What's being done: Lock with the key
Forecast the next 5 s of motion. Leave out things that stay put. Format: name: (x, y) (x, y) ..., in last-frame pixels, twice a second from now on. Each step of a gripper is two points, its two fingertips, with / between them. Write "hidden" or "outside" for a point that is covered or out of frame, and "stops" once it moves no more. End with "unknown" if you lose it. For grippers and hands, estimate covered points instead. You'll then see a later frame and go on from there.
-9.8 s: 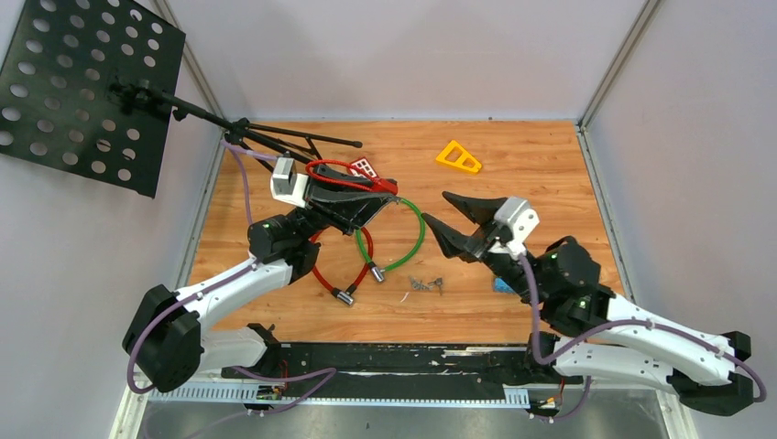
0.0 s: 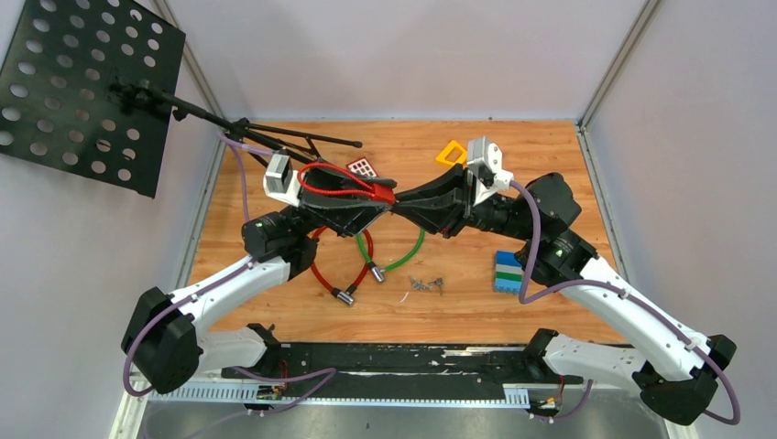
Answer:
red cable padlock: (352, 184) (356, 183) (360, 182) (364, 181) (368, 180) (372, 179) (376, 178) (380, 177) (383, 175) (387, 174) (391, 173)
robot's left gripper: (394, 184)/(390, 202) (394, 184)/(390, 201) (394, 184)/(390, 201) (393, 185)/(390, 199) (396, 183)/(392, 199) (408, 178)/(405, 191) (426, 177)/(427, 188) (427, 177)/(427, 188) (431, 183)/(429, 194) (427, 178)/(419, 201) (424, 180)/(416, 204)
robot's right gripper: (390, 202)/(392, 196) (390, 203)/(391, 196) (390, 202)/(391, 196) (390, 202)/(391, 196) (391, 202)/(392, 195) (415, 200)/(424, 177) (375, 180)/(384, 154) (370, 178)/(371, 174) (373, 180)/(373, 177) (396, 134)/(398, 132) (386, 149)/(387, 147)

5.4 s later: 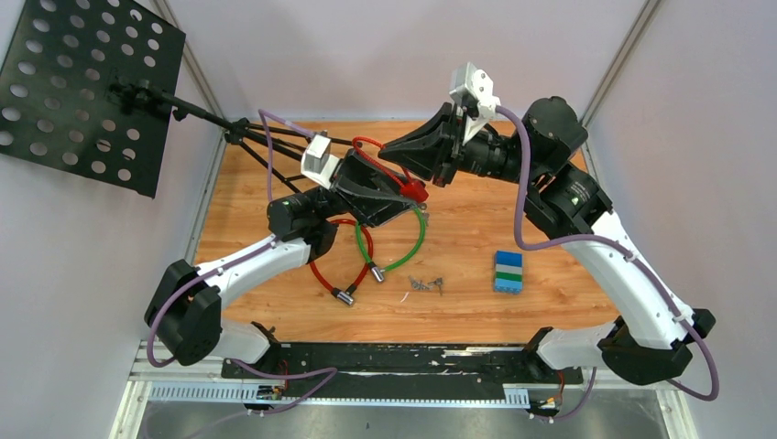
red cable padlock: (395, 172) (391, 174) (387, 176) (383, 179) (380, 181) (376, 183) (372, 185) (369, 187) (365, 189) (361, 191) (359, 194)
small silver key: (425, 215) (422, 215) (419, 215) (417, 216) (414, 216) (411, 217) (409, 217) (406, 217) (403, 218) stops
robot's left gripper: (423, 185)/(417, 201) (423, 190)/(420, 199) (425, 190)/(420, 203) (425, 192)/(423, 199) (414, 192)/(413, 199) (392, 186)/(391, 194) (393, 189)/(393, 197) stops
robot's right gripper: (382, 147)/(383, 145) (380, 151)/(380, 149) (376, 156)/(377, 154) (374, 160)/(374, 156) (412, 191)/(422, 163) (414, 200)/(421, 178) (399, 210)/(402, 188) (390, 208)/(391, 196) (391, 213)/(391, 198) (393, 205)/(393, 204) (397, 208)/(397, 207)

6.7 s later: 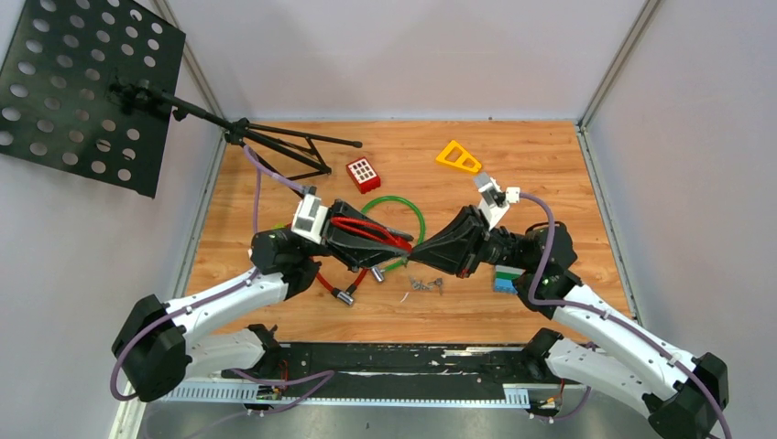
red cable padlock: (373, 234) (354, 240) (337, 248) (327, 268) (317, 288) (308, 308) (299, 328) (299, 335) (299, 341) (301, 344) (289, 354)
small silver key: (407, 260) (395, 259) (384, 260) (378, 273) (372, 287) (365, 300) (359, 313) (357, 319) (354, 314) (355, 311) (349, 323)
robot's left gripper: (409, 237)/(407, 246) (382, 240)/(380, 252) (378, 245)/(376, 256) (358, 287)/(357, 299) (354, 304)/(353, 316) (354, 308)/(352, 319) (352, 322)/(350, 332) (352, 331)/(349, 340) (350, 331)/(348, 341) (348, 335)/(345, 345) (338, 342)/(336, 351)
robot's right gripper: (407, 253)/(407, 252) (408, 280)/(407, 280) (429, 263)/(431, 235) (398, 312)/(394, 269) (371, 307)/(370, 279) (360, 307)/(360, 285) (359, 316)/(358, 304) (352, 319)/(351, 310) (349, 311)/(349, 305) (358, 289)/(359, 286) (373, 308)/(375, 287)

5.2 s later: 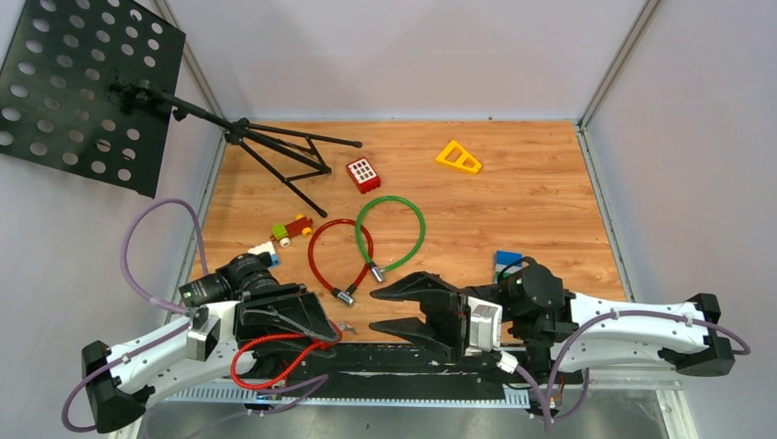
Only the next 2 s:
red cable padlock: (284, 358) (284, 358) (285, 358) (304, 346) (329, 331)
small silver key: (347, 327) (344, 327) (343, 325) (351, 307) (362, 284)
robot's left gripper: (338, 342)/(336, 351) (339, 341)/(337, 351) (341, 341)/(338, 350) (341, 340)/(338, 350) (348, 317)/(342, 351)
robot's right gripper: (370, 325)/(370, 298) (343, 339)/(339, 312) (334, 332)/(332, 314) (333, 318)/(332, 312) (353, 282)/(354, 276)

